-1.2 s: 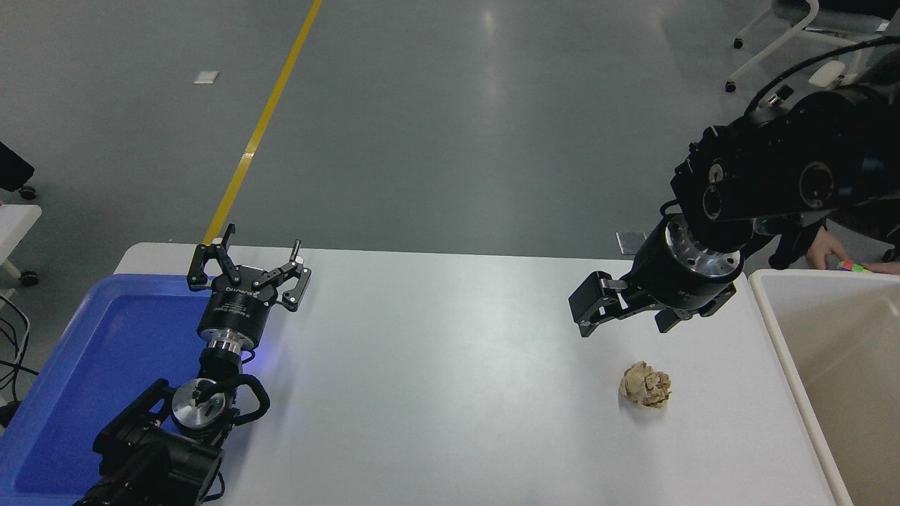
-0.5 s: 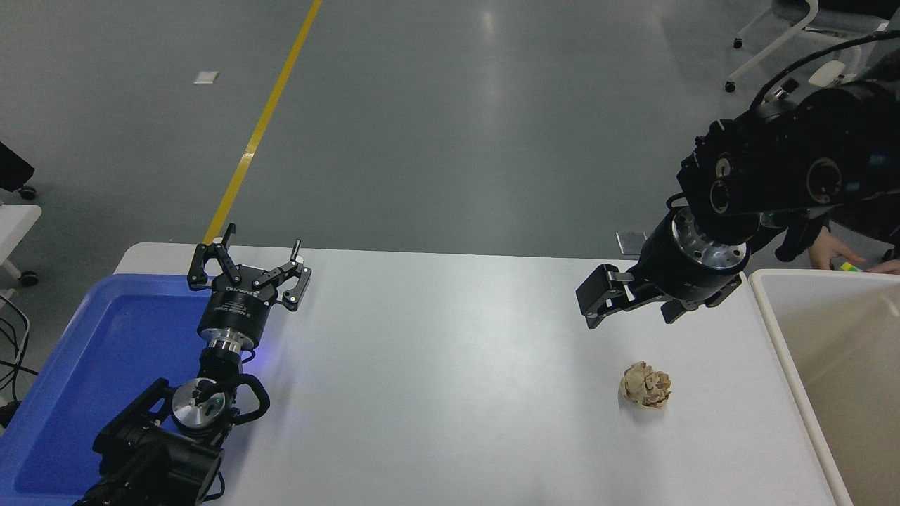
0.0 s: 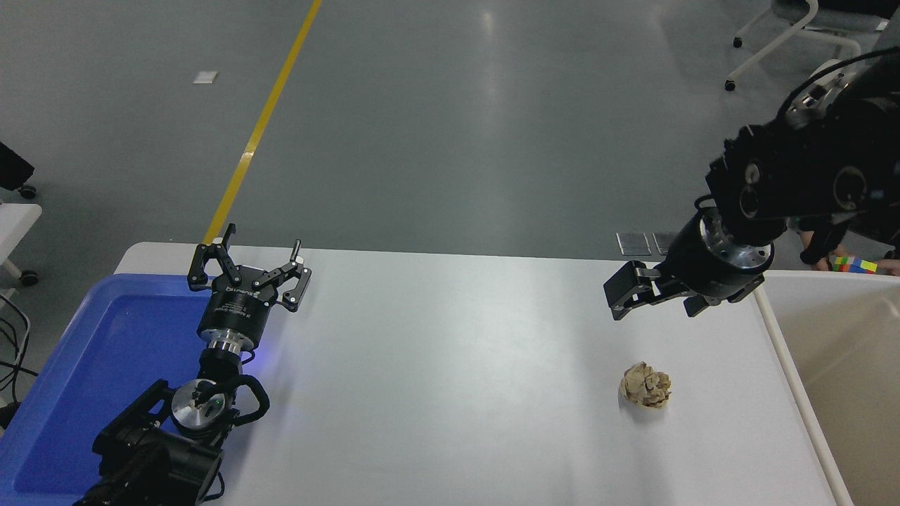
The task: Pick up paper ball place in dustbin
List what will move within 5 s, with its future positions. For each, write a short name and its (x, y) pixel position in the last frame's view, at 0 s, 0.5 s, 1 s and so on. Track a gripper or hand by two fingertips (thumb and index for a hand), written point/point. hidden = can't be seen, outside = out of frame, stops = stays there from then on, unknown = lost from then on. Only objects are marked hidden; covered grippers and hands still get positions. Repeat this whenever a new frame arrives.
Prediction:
crumpled brown paper ball: (645, 385) (645, 385) (645, 385) (645, 385) (646, 385) (650, 375) (663, 325) (717, 246) (831, 173) hidden hidden
robot's right gripper: (620, 310)/(688, 308) (633, 319)/(691, 315) (635, 350)/(689, 347) (624, 363)/(677, 363) (629, 382)/(667, 382) (647, 384)/(647, 384) (660, 337)/(660, 337) (713, 242)/(713, 242) (834, 161)/(834, 161) outside outside

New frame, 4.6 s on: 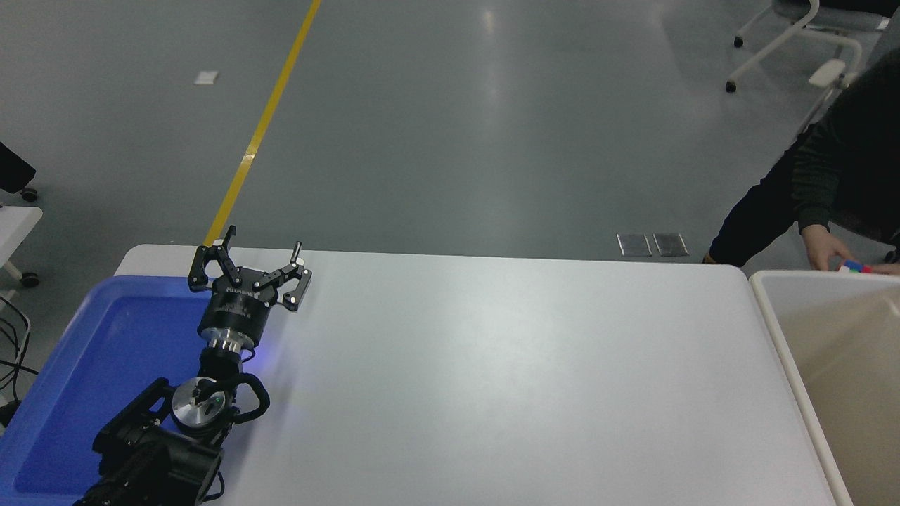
crumpled brown paper ball: hidden (872, 320) (877, 338) (886, 359) hidden hidden hidden hidden hidden hidden hidden
left hand: (854, 260)/(827, 271) (853, 256)/(838, 269) (855, 259)/(846, 269) (848, 264)/(832, 271) (848, 264)/(825, 272) (856, 260)/(832, 271) (845, 257)/(825, 270) stops
robot's right gripper: outside outside (891, 341)/(890, 342) outside/(894, 394) outside (888, 338)/(871, 391) (811, 258)/(779, 304) (674, 186)/(637, 232) (635, 209)/(588, 245) (647, 225)/(598, 258) (663, 226)/(614, 259)

